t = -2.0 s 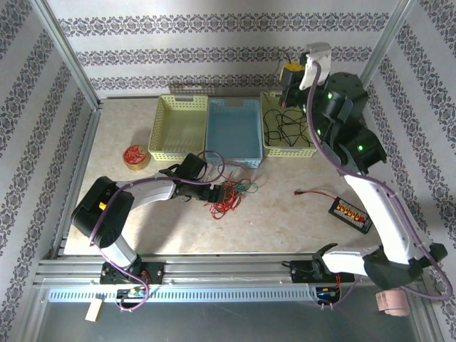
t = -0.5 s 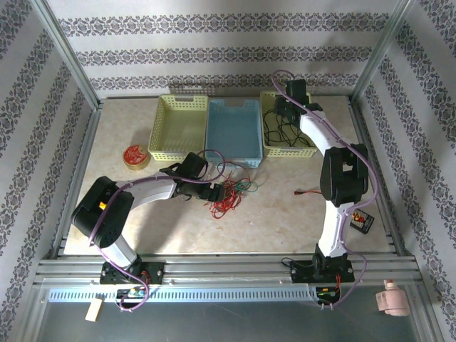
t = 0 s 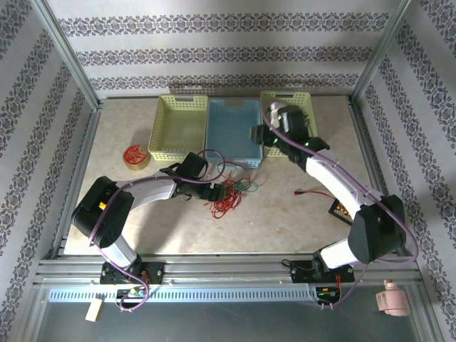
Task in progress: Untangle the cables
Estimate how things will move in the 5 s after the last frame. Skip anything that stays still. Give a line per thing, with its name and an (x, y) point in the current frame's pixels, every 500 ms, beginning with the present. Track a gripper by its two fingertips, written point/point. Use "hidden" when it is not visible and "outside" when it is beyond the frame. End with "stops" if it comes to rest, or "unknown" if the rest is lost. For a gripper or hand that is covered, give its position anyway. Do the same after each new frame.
dark red cable: (234, 178) (234, 178) (234, 177) (233, 172) (243, 156) (263, 122) (259, 109) (237, 115) (231, 131) (234, 139) (234, 139)
robot's left gripper: (201, 191)/(221, 195) (199, 189)/(218, 193) (200, 190)/(220, 195) (201, 193)/(220, 197) (201, 194)/(220, 199) (201, 194)/(220, 199) (201, 194)/(220, 199) (196, 189)/(216, 194) (192, 183)/(212, 187) (192, 185)/(212, 189) (194, 187)/(214, 191)
robot's right gripper: (255, 131)/(268, 130) (240, 177)/(249, 176) (246, 174)/(250, 174) (246, 168)/(246, 168) (255, 147)/(255, 147) (283, 113)/(283, 113) (291, 81)/(291, 81) (249, 104)/(249, 104) (244, 123)/(254, 126) (230, 160)/(242, 159) (227, 194)/(234, 191)

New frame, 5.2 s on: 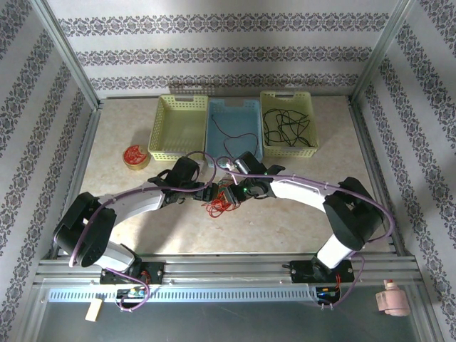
red cable: (225, 197) (225, 197) (225, 197) (225, 197) (232, 190) (237, 187) (242, 180) (251, 164) (263, 143) (246, 146) (241, 148)
red cable: (224, 202) (224, 202) (224, 202) (224, 202) (230, 196) (233, 195) (234, 194) (235, 195) (234, 198) (231, 201) (231, 201)
red cable: (223, 201) (223, 201) (223, 201) (223, 201) (229, 195) (233, 194) (234, 193) (235, 195) (235, 198) (232, 199) (231, 199)
red cable: (222, 199) (222, 199) (222, 199) (222, 199) (227, 194) (229, 191) (229, 189) (230, 188) (230, 188) (227, 190) (225, 191)
robot's left gripper: (195, 187)/(214, 191) (195, 188)/(215, 192) (195, 188)/(215, 192) (194, 189)/(214, 193) (194, 190)/(215, 194) (199, 185)/(220, 190) (204, 188)/(224, 192) (207, 187)/(225, 192) (205, 187)/(223, 193) (201, 189)/(219, 194) (196, 192)/(215, 197)
robot's right gripper: (228, 197)/(234, 194) (233, 184)/(233, 184) (232, 191)/(239, 188) (228, 191)/(232, 190) (233, 171)/(233, 171) (235, 161)/(235, 161) (241, 153)/(241, 153) (250, 142)/(251, 142) (283, 125)/(284, 125) (258, 127)/(258, 127) (236, 119)/(246, 119)

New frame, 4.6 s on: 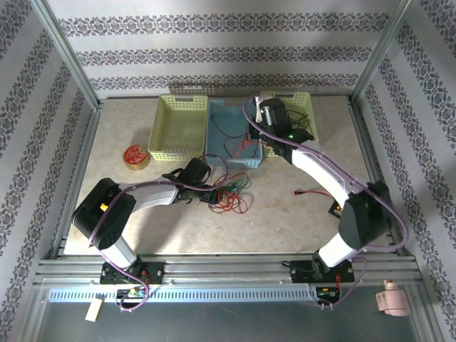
red cable: (231, 201) (231, 201) (231, 201) (231, 201) (232, 197) (236, 178) (242, 157) (241, 153) (241, 166) (242, 180) (243, 167)
green cable: (229, 192) (227, 193) (225, 194) (223, 195) (221, 193) (221, 183) (218, 184) (220, 185) (219, 190) (219, 194) (215, 198)
robot's right gripper: (251, 122)/(251, 122) (235, 131)/(245, 129) (222, 210)/(229, 203) (220, 215)/(225, 209) (228, 195)/(229, 195) (250, 145)/(250, 145) (263, 109)/(264, 109) (262, 91)/(262, 91) (259, 96)/(259, 96) (239, 142)/(239, 142) (248, 128)/(248, 128)

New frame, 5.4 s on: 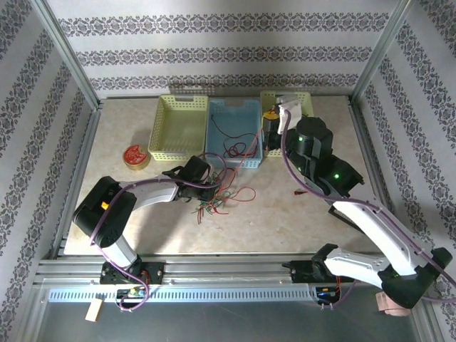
red cable: (247, 155) (270, 145) (292, 138) (315, 140) (291, 150) (265, 156) (251, 191) (251, 200) (250, 205) (256, 208) (257, 208)
red cable: (230, 196) (220, 188) (222, 186) (229, 195) (229, 194) (227, 195) (224, 196) (220, 196) stops
red cable: (215, 194) (213, 191) (212, 192) (211, 194) (210, 194) (208, 195) (205, 194) (203, 194) stops
green cable: (211, 198) (207, 198) (209, 200) (209, 200) (208, 199) (205, 199) (201, 197) (195, 198) stops
robot's left gripper: (204, 192)/(210, 194) (205, 193)/(206, 193) (205, 193)/(206, 193) (203, 192)/(204, 192) (202, 191)/(203, 191) (200, 192)/(201, 192) (200, 182)/(200, 183) (191, 180)/(192, 180) (188, 189)/(189, 189) stops
robot's right gripper: (266, 115)/(266, 115) (319, 88)/(319, 88) (370, 72)/(370, 72) (414, 72)/(414, 72) (341, 68)/(341, 68) (253, 121)/(253, 121) (246, 156)/(246, 155) (277, 165)/(278, 165) (256, 189)/(269, 184) (234, 223)/(242, 215) (230, 223)/(235, 218)

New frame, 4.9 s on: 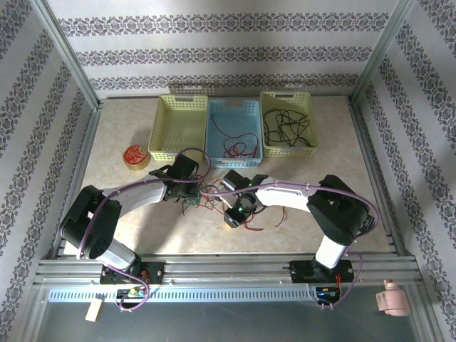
red cable: (256, 210) (261, 200) (277, 188) (298, 168) (252, 113) (242, 120) (231, 128) stops
red cable: (217, 196) (216, 194) (217, 193) (220, 195) (220, 195) (221, 195) (221, 195) (222, 195) (222, 195) (225, 193) (242, 179)
red cable: (202, 194) (202, 194) (202, 194) (202, 194) (202, 194) (203, 194) (204, 194) (204, 194) (204, 194) (205, 194) (211, 194)
robot's right gripper: (230, 223)/(235, 218) (235, 218)/(235, 218) (281, 167)/(281, 167) (312, 153)/(312, 153) (245, 89)/(245, 89) (233, 108)/(233, 108) (228, 135)/(239, 133) (244, 193)/(254, 190) (236, 197)/(245, 194) (238, 195)/(238, 195) (283, 152)/(283, 152)

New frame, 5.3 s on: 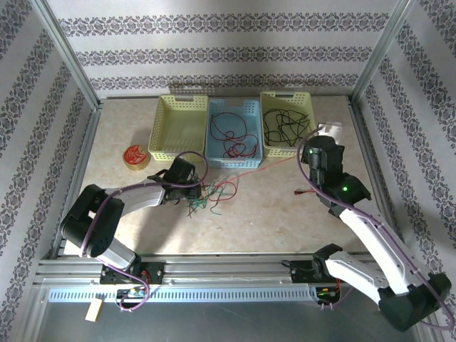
red cable: (253, 171) (245, 143) (238, 115) (232, 98) (231, 121) (229, 137) stops
robot's right gripper: (321, 140)/(321, 140) (371, 114)/(371, 114) (312, 49)/(312, 49) (271, 36)/(271, 36) (248, 95)/(248, 95) (235, 129)/(245, 128) (235, 127)/(251, 123) (233, 126)/(255, 125) (234, 120)/(257, 110) (253, 148)/(275, 134) (225, 186)/(235, 178)

